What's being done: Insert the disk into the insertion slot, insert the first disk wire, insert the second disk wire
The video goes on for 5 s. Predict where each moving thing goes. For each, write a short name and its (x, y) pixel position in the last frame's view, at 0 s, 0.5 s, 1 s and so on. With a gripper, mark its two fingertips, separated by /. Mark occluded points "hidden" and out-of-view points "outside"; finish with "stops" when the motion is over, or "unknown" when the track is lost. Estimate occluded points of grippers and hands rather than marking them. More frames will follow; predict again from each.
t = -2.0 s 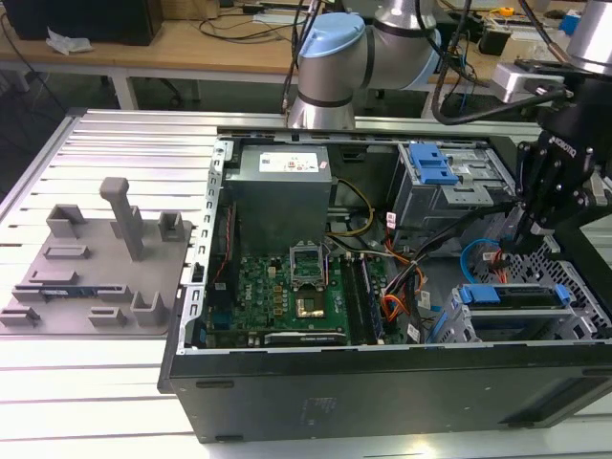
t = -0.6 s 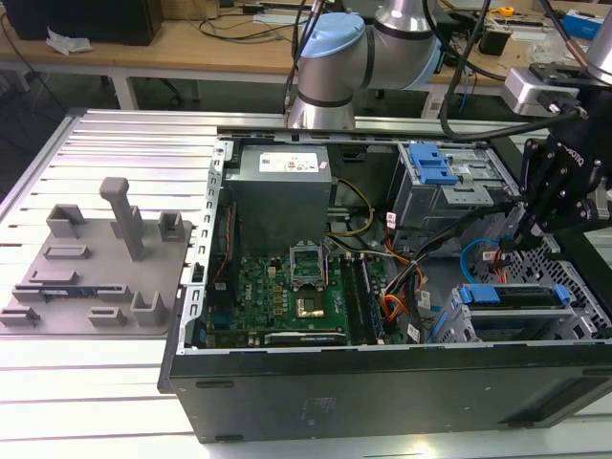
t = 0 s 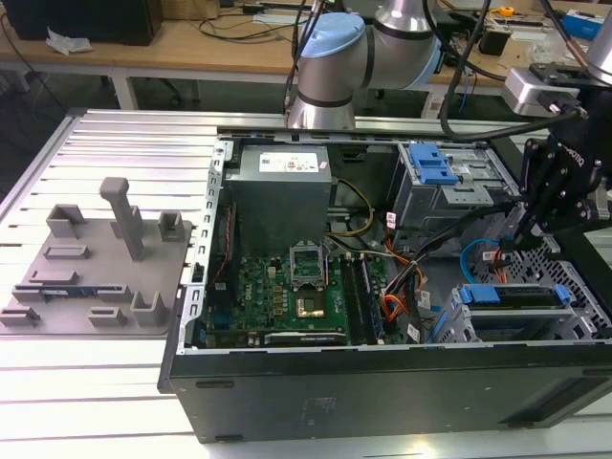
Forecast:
gripper: (523, 241)/(525, 245) (526, 244)/(529, 249) (529, 249)/(532, 253) (530, 250)/(533, 255) (530, 253)/(533, 258) (531, 254)/(534, 258) (532, 257)/(536, 261) (534, 261)/(537, 265) (536, 264)/(539, 269) (538, 268)/(542, 273) (539, 270)/(543, 275)

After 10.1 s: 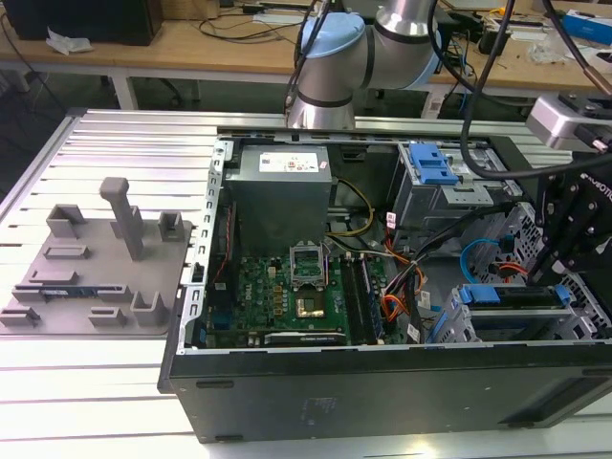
gripper: (541, 277)/(545, 282) (541, 277)/(544, 282) (540, 278)/(543, 283) (540, 279)/(543, 284) (539, 280)/(542, 285) (538, 281)/(541, 286) (537, 281)/(541, 286) (536, 283)/(539, 288) (535, 284)/(539, 290) (534, 269)/(551, 293) (539, 261)/(557, 286)

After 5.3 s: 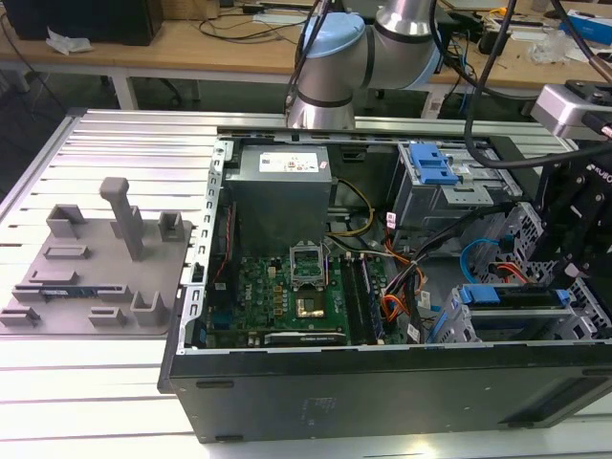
gripper: (540, 261)/(558, 286) (540, 262)/(558, 287) (540, 262)/(558, 287) (535, 250)/(553, 273) (529, 236)/(546, 256) (532, 236)/(552, 252) (528, 227)/(548, 241) (528, 225)/(549, 238) (509, 226)/(529, 239) (503, 227)/(523, 240) (507, 228)/(529, 240)

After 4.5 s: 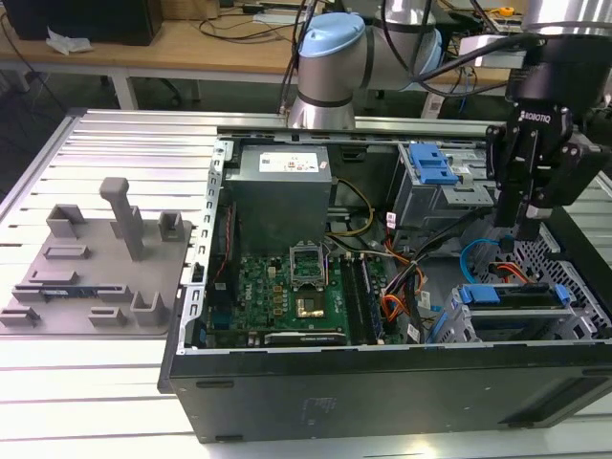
gripper: (503, 227)/(523, 240) (507, 228)/(529, 240) (503, 229)/(526, 241) (500, 232)/(524, 244) (499, 234)/(523, 246) (498, 236)/(522, 248) (496, 237)/(520, 250) (495, 238)/(519, 251) (495, 239)/(518, 251) (499, 242)/(513, 250) (501, 245)/(510, 249)

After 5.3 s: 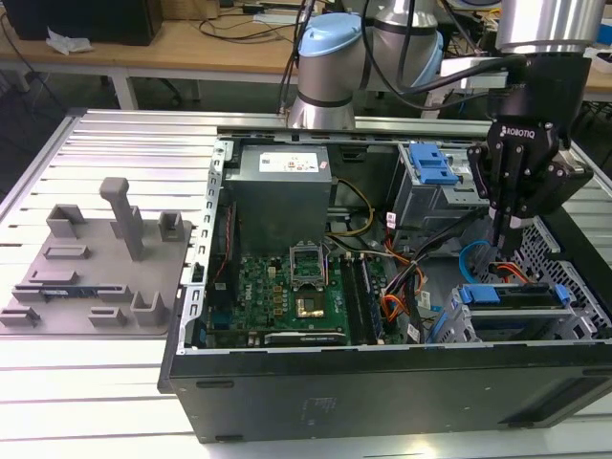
gripper: (500, 246)/(509, 250) (502, 247)/(506, 249) (501, 247)/(506, 249) (498, 246)/(502, 248) (499, 247)/(503, 250) (492, 242)/(496, 245) (489, 234)/(492, 237) (486, 231)/(490, 235) stops

